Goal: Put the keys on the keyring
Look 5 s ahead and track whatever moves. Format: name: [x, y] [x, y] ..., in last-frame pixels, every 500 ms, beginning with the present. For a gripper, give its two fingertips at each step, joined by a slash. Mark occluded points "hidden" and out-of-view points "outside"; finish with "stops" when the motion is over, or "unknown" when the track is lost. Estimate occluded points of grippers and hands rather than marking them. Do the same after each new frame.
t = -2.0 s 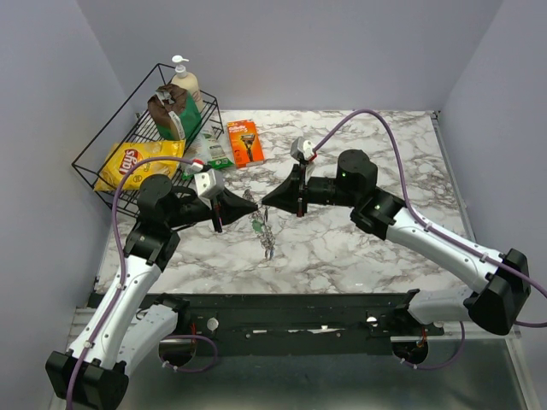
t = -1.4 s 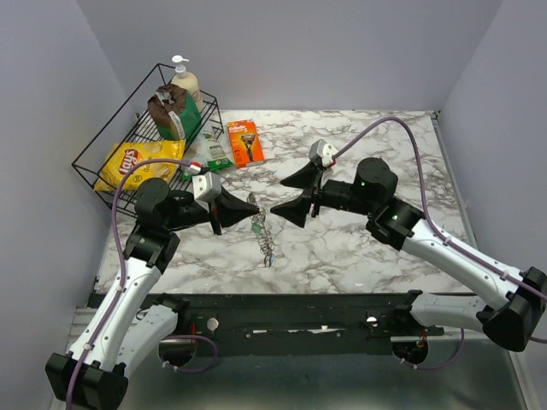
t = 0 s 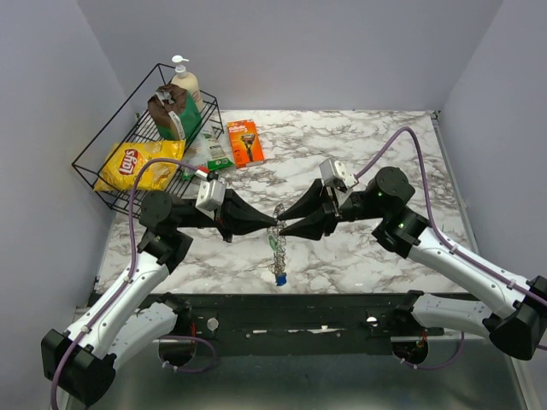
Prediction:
robot's left gripper: [277, 222]/[277, 222] [277, 223]/[277, 223] [277, 223]/[277, 223] [278, 223]/[278, 223] [278, 221]/[278, 221] [277, 224]/[277, 224] [277, 212]/[276, 227] [279, 211]/[279, 225] [282, 218]/[282, 227] [283, 225]/[283, 225] [283, 223]/[283, 223]
robot's right gripper: [279, 231]/[277, 218] [279, 225]/[278, 220] [281, 225]/[281, 219] [280, 224]/[280, 219] [278, 221]/[278, 221] [279, 223]/[279, 223] [281, 224]/[281, 224] [279, 227]/[279, 227] [281, 230]/[281, 230] [282, 228]/[282, 228] [282, 233]/[282, 217]

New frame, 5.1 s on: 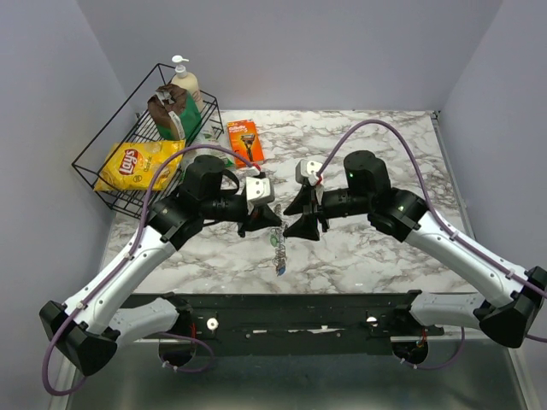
robot's left gripper: [282, 222]/[282, 222] [281, 216]/[281, 216] [275, 215]/[275, 215] [272, 215]/[272, 215] [274, 216]/[274, 216] [276, 216]/[276, 216] [274, 217]/[274, 217] stops
robot's right gripper: [283, 234]/[283, 214] [289, 219]/[294, 192] [292, 213]/[297, 186] [291, 220]/[289, 197] [285, 218]/[282, 206] [282, 214]/[282, 214] [282, 214]/[282, 214] [282, 216]/[282, 216] [281, 219]/[281, 219] [279, 219]/[279, 219] [285, 221]/[285, 209]

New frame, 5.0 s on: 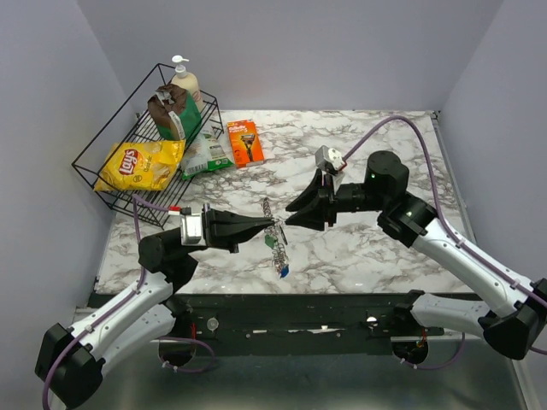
large metal keyring disc: [274, 235] [276, 239] [275, 238] [276, 238] [276, 238] [278, 236] [281, 232] [283, 229] stops
key with black tag: [284, 235] [281, 232] [281, 232] [283, 236] [281, 233] [284, 230] [288, 226] [291, 223] [293, 226] stops
key with green tag: [269, 241] [271, 244] [271, 245] [271, 244] [271, 244] [272, 239] [274, 234] [276, 230] [279, 235] stops
robot's left gripper: [274, 220]/[274, 220] [277, 224]/[277, 224] [278, 224]/[278, 224] [278, 225]/[278, 225] [277, 224]/[277, 224] [274, 207]/[277, 231] [275, 193]/[279, 220] [278, 197]/[281, 217] [284, 208]/[285, 217] [286, 213]/[286, 215] [288, 216]/[288, 216]
robot's right gripper: [285, 221]/[285, 209] [297, 233]/[295, 201] [288, 229]/[284, 208] [280, 227]/[279, 218] [278, 223]/[278, 223] [279, 222]/[279, 222] [277, 212]/[277, 212] [285, 215]/[285, 215] stops

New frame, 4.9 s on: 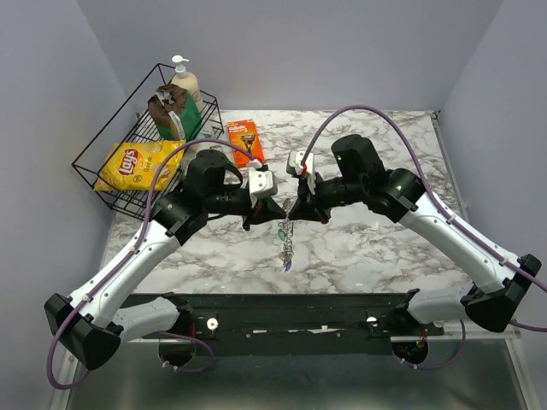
large metal keyring disc: [287, 231] [284, 233] [281, 236] stops
key with black tag: [292, 227] [291, 230] [288, 231] [286, 230] [286, 232] [286, 231] [286, 231] [285, 232] [284, 232] [283, 233] hidden
key with green tag: [281, 234] [279, 237] [276, 240] [274, 242] [275, 242] [274, 240] [275, 241] [273, 242] stops
key with blue tag: [288, 266] [286, 270] [283, 274] [286, 277] [286, 275] [280, 275] [283, 275] [281, 274] [272, 273] [271, 274] [268, 277]
robot's left gripper: [288, 216]/[288, 216] [287, 222]/[287, 222] [282, 222]/[282, 222] stops
robot's right gripper: [288, 217]/[288, 217] [289, 216]/[292, 198] [293, 217]/[297, 193] [297, 232]/[294, 210] [291, 229]/[288, 220] [288, 225]/[287, 221] [287, 223]/[287, 223] [285, 224]/[285, 224] [284, 224]/[284, 224] [284, 225]/[283, 221] [292, 236]/[290, 214]

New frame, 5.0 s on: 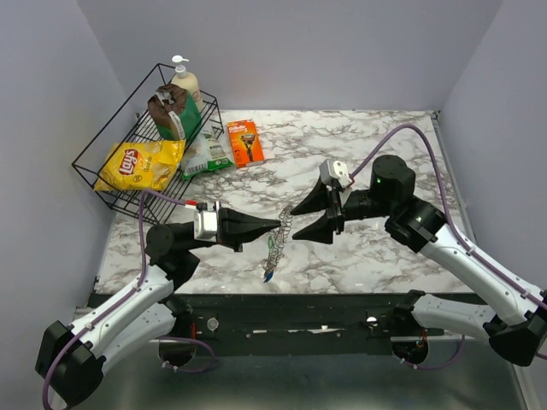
large metal keyring disc: [279, 239] [279, 239] [279, 236] [277, 231] [267, 233] [261, 234] [266, 233] [269, 231] stops
key with black tag: hidden hidden hidden [283, 227] [274, 231] [270, 233] [279, 228] [287, 223] [300, 214] stops
key with green tag: [271, 243] [271, 242] [273, 238] [272, 235] [262, 238] [255, 239] [260, 232] [263, 227] stops
key with blue tag: [268, 277] [270, 276] [273, 272] [273, 265] [267, 267] [265, 268] [270, 262] [274, 258] stops
robot's left gripper: [281, 223]/[281, 223] [281, 223]/[281, 223] [282, 218]/[282, 218] [282, 217]/[282, 217] [264, 220]/[264, 220] [269, 216]/[269, 216] [284, 209]/[284, 209] [290, 209]/[290, 209] [287, 203]/[298, 211] [277, 188]/[297, 202] [238, 180]/[264, 182]
robot's right gripper: [292, 236]/[290, 214] [293, 235]/[289, 209] [291, 237]/[290, 205] [294, 236]/[297, 202] [292, 235]/[296, 202] [293, 237]/[296, 204] [297, 236]/[302, 202] stops

